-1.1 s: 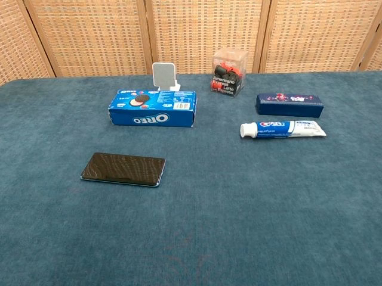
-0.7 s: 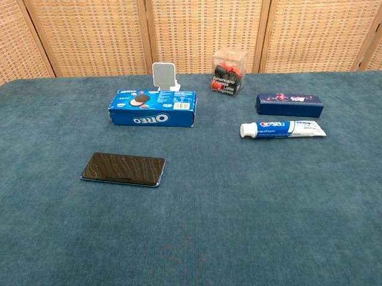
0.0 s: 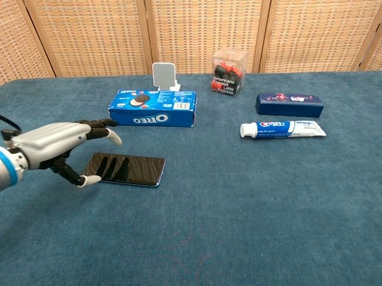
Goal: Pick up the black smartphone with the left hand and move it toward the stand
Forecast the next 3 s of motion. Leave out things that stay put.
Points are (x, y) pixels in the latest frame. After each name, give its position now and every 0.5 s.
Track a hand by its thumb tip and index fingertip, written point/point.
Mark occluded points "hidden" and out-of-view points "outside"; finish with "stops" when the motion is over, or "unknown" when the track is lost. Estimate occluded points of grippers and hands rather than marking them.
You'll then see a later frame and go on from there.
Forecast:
smartphone with black screen and blue back: (124, 169) (124, 169) (124, 169) (125, 164) (129, 150) (136, 142) (142, 142)
left robot hand: (100, 178)/(121, 144) (111, 185)/(130, 152) (117, 185)/(135, 155) (118, 176)/(135, 154) (122, 150)/(137, 141) (131, 128)/(148, 106) (131, 115)/(146, 57)

